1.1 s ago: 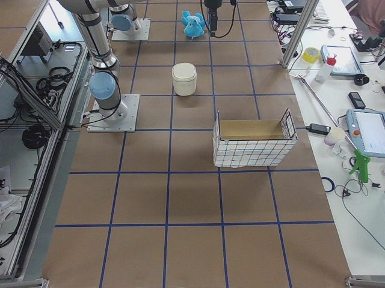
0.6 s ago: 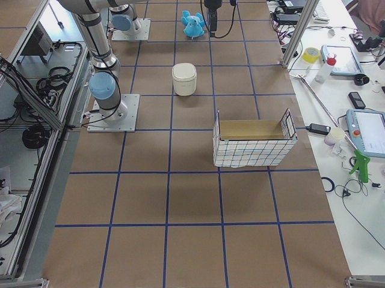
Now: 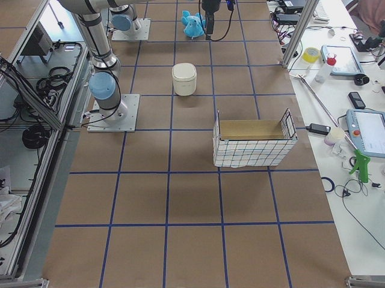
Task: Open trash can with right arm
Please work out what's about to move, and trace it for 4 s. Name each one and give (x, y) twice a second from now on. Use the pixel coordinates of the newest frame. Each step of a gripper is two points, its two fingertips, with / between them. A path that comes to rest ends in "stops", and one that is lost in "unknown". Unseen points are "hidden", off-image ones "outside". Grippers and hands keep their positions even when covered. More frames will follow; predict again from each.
black robot gripper: (208, 40)/(208, 38) (197, 48)/(197, 46) (189, 58)/(189, 56) (184, 70)/(184, 68) (182, 73)/(183, 72) (184, 70)/(185, 68) (192, 58)/(192, 56) (199, 46)/(199, 44) (205, 37)/(205, 35)

